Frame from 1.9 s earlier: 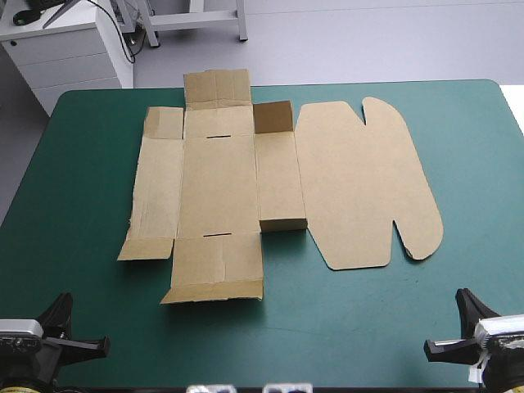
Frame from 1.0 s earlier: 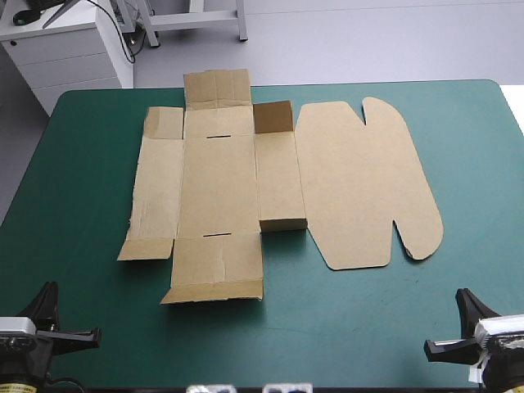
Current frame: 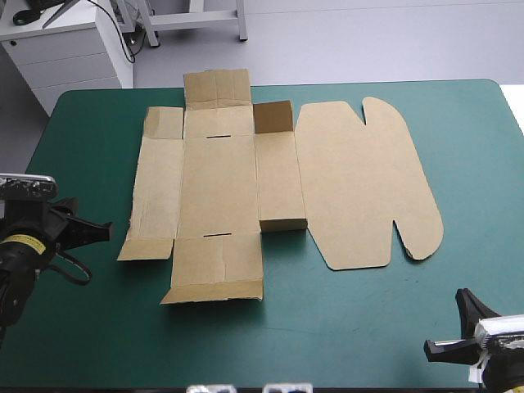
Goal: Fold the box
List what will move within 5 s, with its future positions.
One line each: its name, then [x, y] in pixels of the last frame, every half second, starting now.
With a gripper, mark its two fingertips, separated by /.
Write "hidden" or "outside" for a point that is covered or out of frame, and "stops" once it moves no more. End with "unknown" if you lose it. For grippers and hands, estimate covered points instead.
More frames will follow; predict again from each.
brown cardboard box: [277, 188] [277, 188] [277, 188] [277, 188] [277, 188] [277, 188] [277, 188] [278, 185] [274, 175] [273, 224] [271, 236]
left gripper: [75, 199]/[111, 231] [66, 190]/[103, 203] [79, 198]/[98, 191] [95, 207]/[96, 182] [120, 200]/[116, 181] [141, 202]/[136, 188] [163, 202]/[156, 190] [168, 198]/[162, 187] [172, 167]/[165, 162] [189, 173]/[180, 164] [201, 178]/[195, 158]

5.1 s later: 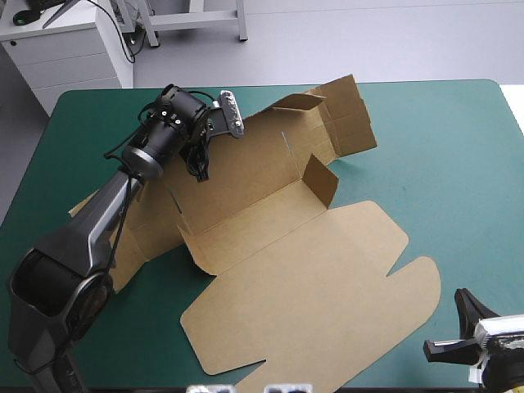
brown cardboard box: [270, 236] [275, 247] [276, 256] [261, 261] [273, 268] [272, 266] [272, 267] [272, 267] [270, 267] [263, 267] [259, 267]
left gripper: [203, 179]/[197, 156] [214, 146]/[205, 115] [218, 170]/[217, 136] [201, 176]/[201, 148] [212, 185]/[216, 159] [217, 184]/[220, 159] [216, 183]/[219, 158] [217, 183]/[220, 158] [219, 184]/[223, 158] [223, 184]/[227, 159] [224, 183]/[228, 158]
right gripper: [425, 350]/[460, 290] [425, 350]/[460, 290] [425, 350]/[460, 290] [424, 350]/[459, 290] [424, 350]/[459, 290] [427, 320]/[462, 266] [414, 217]/[443, 190] [378, 126]/[396, 131] [367, 136]/[376, 148] [370, 156]/[378, 166] [361, 192]/[368, 201]

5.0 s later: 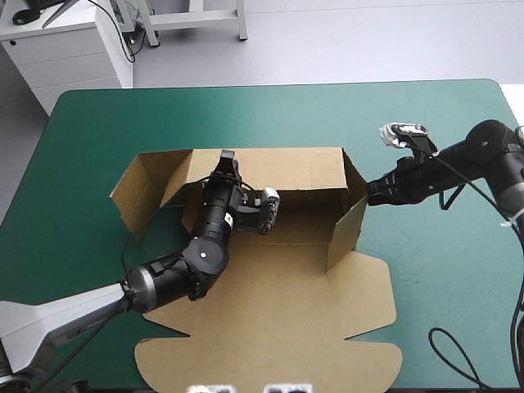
left gripper: [224, 183]/[228, 158] [224, 183]/[228, 158] [224, 183]/[228, 158] [224, 183]/[228, 158] [224, 183]/[228, 158] [224, 183]/[228, 158] [226, 183]/[229, 158] [227, 183]/[231, 157] [228, 185]/[233, 157] [234, 191]/[238, 160] [238, 196]/[242, 159]
right gripper: [361, 192]/[368, 201] [352, 211]/[363, 218] [347, 219]/[364, 225] [341, 226]/[366, 232] [328, 231]/[352, 238] [320, 219]/[341, 234] [322, 219]/[341, 221] [324, 222]/[343, 211] [323, 221]/[341, 210] [320, 216]/[338, 205] [317, 209]/[336, 200]

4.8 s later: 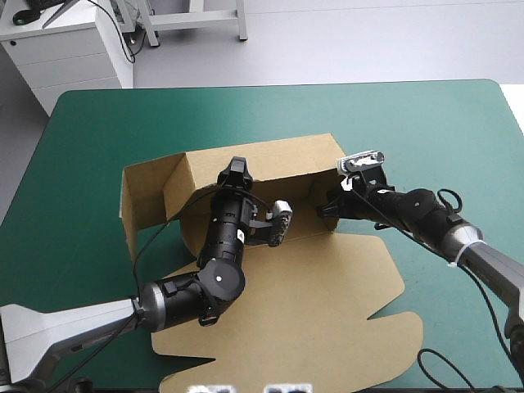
brown cardboard box: [264, 263] [264, 258] [264, 255] [264, 255] [265, 254] [277, 258] [293, 262] [294, 249] stops
left gripper: [236, 195]/[239, 161] [243, 198]/[246, 156] [245, 203]/[248, 153] [220, 209]/[203, 151] [137, 181]/[96, 137] [82, 142]/[107, 179] [90, 151]/[110, 187] [88, 149]/[109, 184] [90, 150]/[110, 184] stops
right gripper: [318, 212]/[337, 202] [316, 205]/[335, 197] [314, 200]/[334, 192] [314, 200]/[334, 192] [315, 199]/[335, 192] [322, 194]/[344, 189] [331, 184]/[355, 183] [332, 169]/[353, 172] [329, 159]/[352, 159] [324, 158]/[350, 154] [330, 175]/[353, 176]

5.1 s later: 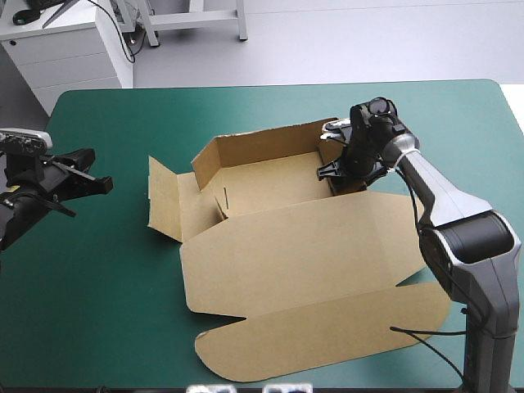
brown cardboard box: [295, 246] [300, 234] [340, 189] [317, 162] [284, 181] [280, 198] [302, 208] [317, 220] [320, 222] [326, 224] [331, 226]
left gripper: [93, 152]/[111, 185] [93, 152]/[111, 185] [98, 153]/[114, 173] [112, 159]/[124, 168] [128, 160]/[139, 169] [142, 164]/[153, 173] [176, 155]/[183, 169] [217, 151]/[209, 169] [229, 145]/[210, 165] [238, 150]/[219, 168] [247, 154]/[228, 170]
right gripper: [332, 180]/[355, 182] [337, 163]/[359, 166] [394, 132]/[418, 136] [403, 108]/[426, 114] [359, 116]/[381, 120] [343, 130]/[366, 134] [343, 135]/[366, 138] [336, 143]/[362, 143] stops

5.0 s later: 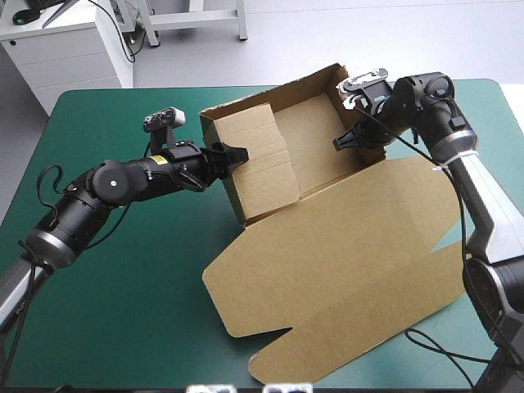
brown cardboard box: [332, 226] [318, 212] [308, 202] [309, 202] [308, 207] [302, 217] [296, 232] [295, 240] stops
left gripper: [247, 154]/[228, 170] [236, 154]/[221, 173] [230, 153]/[218, 173] [228, 156]/[212, 174] [226, 159]/[207, 175] [227, 162]/[208, 172] [228, 170]/[210, 175] [230, 176]/[213, 182] [231, 180]/[213, 185] [229, 162]/[210, 165] [227, 141]/[205, 141]
right gripper: [337, 145]/[364, 144] [334, 137]/[361, 135] [332, 132]/[359, 130] [333, 132]/[360, 130] [333, 135]/[359, 135] [332, 144]/[356, 146] [330, 157]/[352, 162] [329, 165]/[350, 171] [329, 167]/[350, 174] [327, 153]/[349, 156] [324, 136]/[348, 133]

